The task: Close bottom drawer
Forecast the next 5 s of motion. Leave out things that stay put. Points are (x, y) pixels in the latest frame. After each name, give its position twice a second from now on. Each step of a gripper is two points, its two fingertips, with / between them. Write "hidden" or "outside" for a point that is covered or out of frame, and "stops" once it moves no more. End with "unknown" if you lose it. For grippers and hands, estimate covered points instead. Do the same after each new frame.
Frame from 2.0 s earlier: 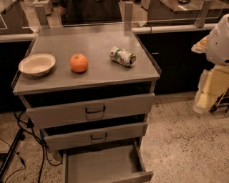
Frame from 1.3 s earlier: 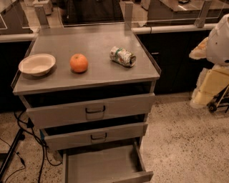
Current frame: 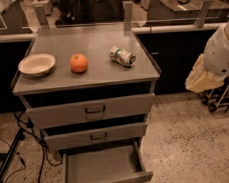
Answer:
robot gripper with yellow fingers: (186, 84)/(187, 88) (176, 105)/(177, 111) (162, 138)/(162, 143) (153, 162)/(153, 167) (153, 165)/(154, 170) outside outside outside outside outside outside

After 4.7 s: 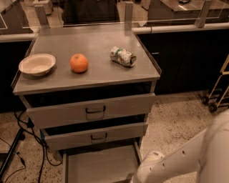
grey drawer with black handle: (104, 166) (104, 166) (104, 166) (104, 166) (104, 166) (104, 166) (104, 165) (104, 164) (103, 162) (103, 162) (102, 160)
robot gripper with yellow fingers: outside outside outside outside outside outside outside (123, 178)/(125, 180) (121, 173)/(124, 175) (121, 172)/(124, 175) (122, 168)/(124, 170)

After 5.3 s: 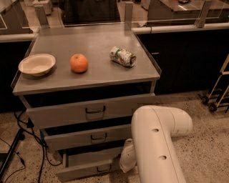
grey drawer with black handle: (102, 158) (101, 157) (101, 156) (100, 155) (100, 153) stops
robot gripper with yellow fingers: (123, 164)/(125, 167) (125, 160)/(128, 162) (126, 157)/(129, 159) (128, 153)/(130, 155) (128, 150)/(131, 152) (128, 149)/(131, 151) (129, 148)/(132, 150) (130, 148)/(132, 150) (130, 147)/(132, 149) (130, 148)/(133, 150) (139, 155)/(141, 157)

